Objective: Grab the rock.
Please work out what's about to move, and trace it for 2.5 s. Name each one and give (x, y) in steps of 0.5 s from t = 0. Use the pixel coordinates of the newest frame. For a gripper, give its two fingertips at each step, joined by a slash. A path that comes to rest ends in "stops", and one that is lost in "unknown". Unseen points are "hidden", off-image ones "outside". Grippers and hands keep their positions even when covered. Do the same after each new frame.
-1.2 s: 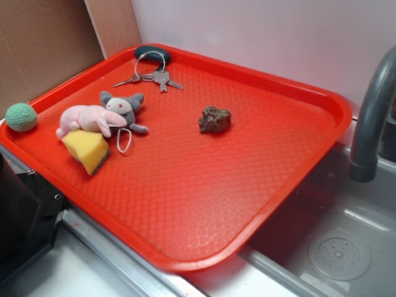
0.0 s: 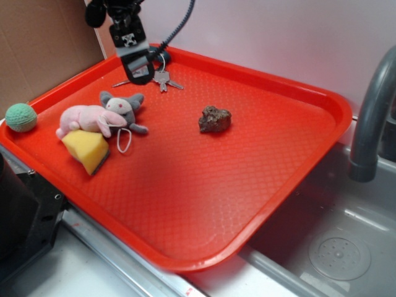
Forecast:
brown rock: (215, 119) (215, 119) (215, 119) hidden hidden (123, 48)
robot's right gripper: (141, 45)/(150, 72) (171, 71)/(179, 99) (208, 101)/(214, 132) (220, 114)/(225, 139) (178, 80)/(185, 104) (116, 38)/(142, 56)

